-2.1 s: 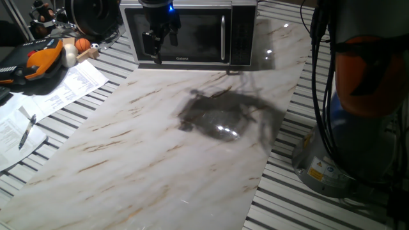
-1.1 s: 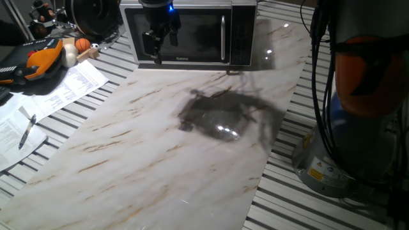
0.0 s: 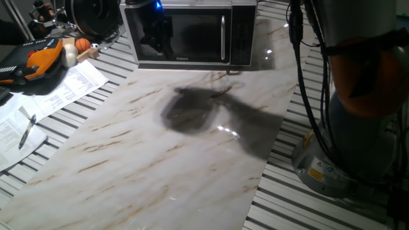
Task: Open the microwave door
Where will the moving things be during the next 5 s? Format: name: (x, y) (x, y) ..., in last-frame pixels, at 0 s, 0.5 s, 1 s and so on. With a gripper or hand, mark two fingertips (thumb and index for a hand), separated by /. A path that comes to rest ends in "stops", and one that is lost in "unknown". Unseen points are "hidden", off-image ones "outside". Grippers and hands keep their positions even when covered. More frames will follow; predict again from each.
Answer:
black robot gripper: (170, 59)/(161, 50) (170, 55)/(159, 49) (167, 49)/(158, 44) (165, 48)/(160, 44) (165, 48)/(161, 44) (167, 47)/(163, 45) (178, 42)/(171, 43) (190, 31)/(179, 33) (189, 30)/(182, 31) stops
operator's hand: (42, 19)/(53, 15) (41, 18)/(52, 13) (36, 12)/(49, 9) (34, 12)/(47, 10) (30, 14)/(38, 13) (27, 17)/(34, 13) outside outside outside outside outside

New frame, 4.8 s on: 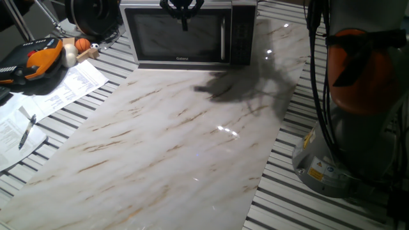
black robot gripper: (187, 30)/(184, 31) (190, 29)/(185, 29) (209, 27)/(198, 28) (215, 28)/(203, 29) (222, 28)/(207, 29) (224, 28)/(209, 29) (225, 28)/(210, 29) (226, 27)/(211, 29) (228, 28)/(215, 29) (226, 29)/(219, 29) (224, 30)/(218, 30)

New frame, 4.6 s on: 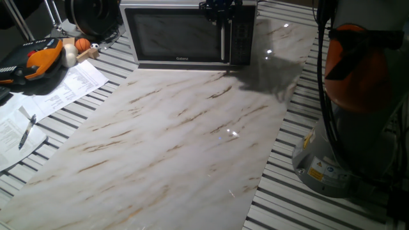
black robot gripper: (226, 29)/(219, 29) (224, 30)/(218, 30) (222, 31)/(217, 31) (218, 32)/(212, 32) (220, 33)/(205, 33) (219, 33)/(206, 33) (221, 25)/(211, 25) (225, 17)/(219, 17) (226, 12)/(223, 12) (226, 10)/(223, 10) (224, 9)/(222, 9)

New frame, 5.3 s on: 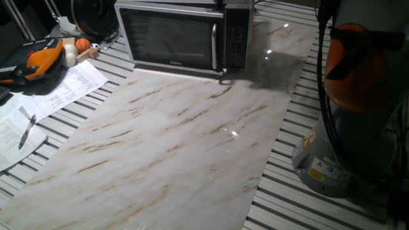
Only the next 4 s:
microwave door: (171, 38) (169, 42) (167, 43) (167, 44) (162, 47) (158, 50) stops
black robot gripper: (222, 11)/(219, 11) (215, 17)/(212, 17) (213, 23)/(210, 23) (212, 24)/(209, 24) (214, 24)/(211, 24) (216, 24)/(213, 24) (219, 25)/(216, 25) (223, 27)/(220, 27) (225, 28)/(222, 28)

